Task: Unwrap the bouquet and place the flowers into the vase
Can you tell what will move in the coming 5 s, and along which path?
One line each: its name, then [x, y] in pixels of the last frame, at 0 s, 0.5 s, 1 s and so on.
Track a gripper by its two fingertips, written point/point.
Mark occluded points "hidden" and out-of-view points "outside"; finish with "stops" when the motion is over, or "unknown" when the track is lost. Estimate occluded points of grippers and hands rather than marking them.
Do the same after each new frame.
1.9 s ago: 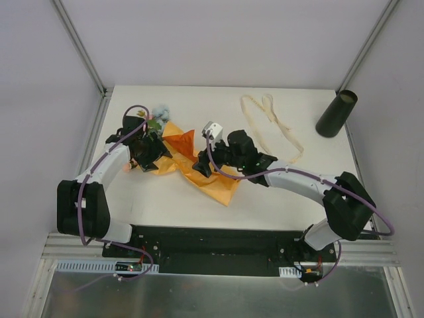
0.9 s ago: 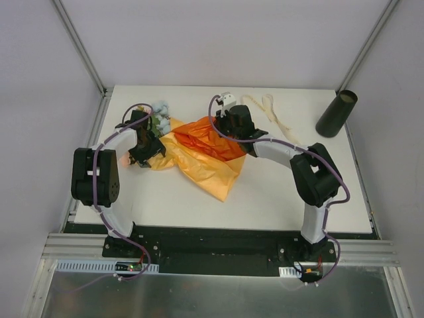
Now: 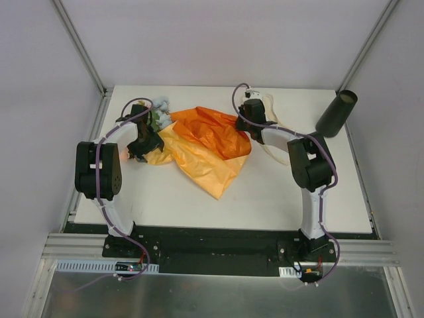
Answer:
robot's left gripper: [146, 160]/[160, 150] [143, 144]/[159, 132] [139, 161]/[160, 149] [137, 169]/[158, 160] [136, 169]/[158, 160] [138, 157]/[159, 148] [133, 144]/[156, 136] [138, 155]/[160, 147] [139, 165]/[159, 156] [134, 158]/[155, 149] [141, 156]/[160, 146]
robot's right gripper: [237, 122]/[237, 122] [235, 107]/[245, 109] [213, 129]/[222, 128] [207, 148]/[215, 147] [204, 153]/[208, 152] [203, 157]/[205, 157] [182, 170]/[186, 168] [217, 133]/[219, 133] [217, 144]/[218, 144] [202, 163]/[203, 163] [180, 185]/[181, 184]

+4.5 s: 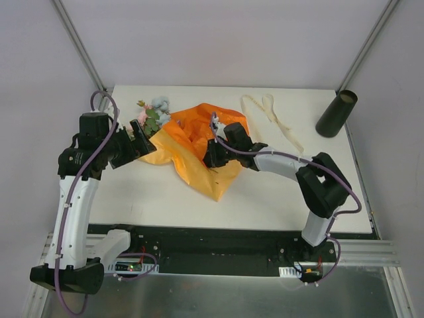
orange wrapping paper: [202, 146] [202, 149] [201, 150] [201, 150] [199, 152] [197, 156] [187, 166] [185, 167] stops
robot's left gripper: [133, 157]/[155, 147] [142, 158]/[161, 148] [144, 169]/[163, 159] [133, 165]/[152, 154] [143, 161]/[158, 153] [141, 169]/[142, 168] [123, 183]/[124, 183] [108, 178]/[120, 173] [147, 177]/[156, 169] [143, 183]/[153, 173] [142, 170]/[152, 159]
robot's right gripper: [200, 165]/[201, 165] [180, 185]/[181, 185] [182, 195]/[184, 194] [185, 187]/[187, 186] [189, 181]/[191, 180] [194, 178]/[196, 177] [195, 187]/[196, 187] [192, 201]/[194, 200] [191, 204]/[193, 204] [192, 191]/[195, 190] [212, 184]/[217, 182]

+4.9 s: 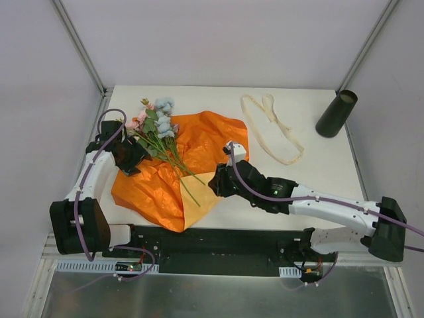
robot's left gripper: [140, 170]/[151, 159] [155, 173]/[165, 164] [167, 183]/[178, 174] [166, 190]/[177, 180] [165, 191]/[177, 181] [165, 191]/[176, 181] [164, 190]/[176, 180] [164, 189]/[175, 179] [163, 189]/[174, 179] stops
robot's right gripper: [210, 183]/[214, 182] [230, 173]/[238, 172] [222, 157]/[234, 153] [212, 156]/[222, 153] [208, 168]/[215, 166] [206, 174]/[211, 172] [203, 176]/[207, 174] [202, 177]/[203, 177] [212, 184]/[212, 184] [218, 188]/[218, 188] [225, 192]/[225, 192]

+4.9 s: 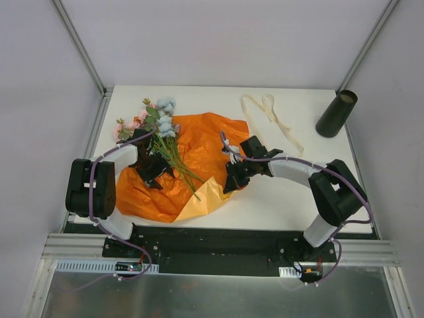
robot's right gripper: [224, 191]/[224, 191] [231, 193]/[231, 193] [235, 203]/[235, 203] [230, 196]/[238, 193] [213, 171]/[224, 167] [194, 166]/[202, 164] [193, 178]/[198, 176] [193, 182]/[197, 180] [197, 184]/[197, 184] [208, 194]/[208, 194] [223, 208]/[223, 208]

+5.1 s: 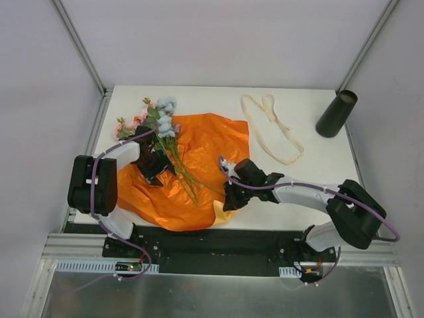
long-stemmed pink flower with bud: [158, 135] [158, 135] [158, 135] [158, 135] [158, 135] [158, 135] [158, 135] [158, 135] [156, 121] [178, 124] [203, 137]
robot's left gripper: [162, 184]/[174, 174] [162, 181]/[175, 172] [165, 175]/[177, 165] [163, 184]/[176, 174] [162, 176]/[174, 168] [163, 152]/[169, 148] [163, 150]/[168, 147] [165, 152]/[167, 151] [162, 138]/[163, 138] [180, 144]/[181, 143] [200, 159]/[200, 159]
robot's right gripper: [224, 209]/[224, 209] [225, 205]/[228, 204] [238, 195]/[245, 196] [228, 188]/[232, 189] [239, 206]/[243, 207] [235, 187]/[239, 188] [237, 184]/[241, 185] [238, 182]/[242, 183] [240, 176]/[243, 176] [231, 152]/[238, 153] [201, 141]/[209, 142]

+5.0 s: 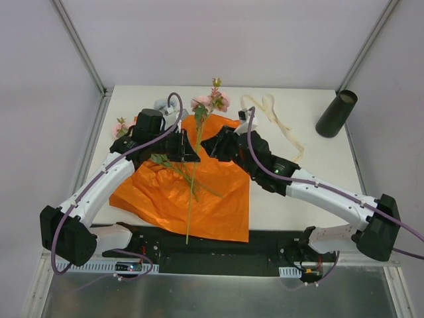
long-stemmed pink flower with bud: [203, 137] [202, 137] [235, 99] [337, 39] [383, 20] [386, 12] [386, 19] [382, 38] [378, 57] [380, 72] [391, 85]
robot's left gripper: [199, 158]/[200, 158] [200, 163]/[201, 163] [188, 161]/[204, 166] [167, 157]/[188, 163] [152, 155]/[176, 160] [150, 155]/[174, 160] [150, 156]/[175, 161] [151, 156]/[175, 161] [151, 156]/[175, 161] [149, 157]/[173, 158] [164, 166]/[177, 159]
robot's right gripper: [203, 142]/[210, 143] [195, 142]/[195, 142] [222, 113]/[222, 113] [322, 44]/[322, 44] [381, 25]/[381, 25] [387, 6]/[387, 6] [388, 14]/[388, 14] [366, 43]/[368, 43] [357, 61]/[371, 66] [351, 71]/[363, 82] [291, 115]/[302, 122]

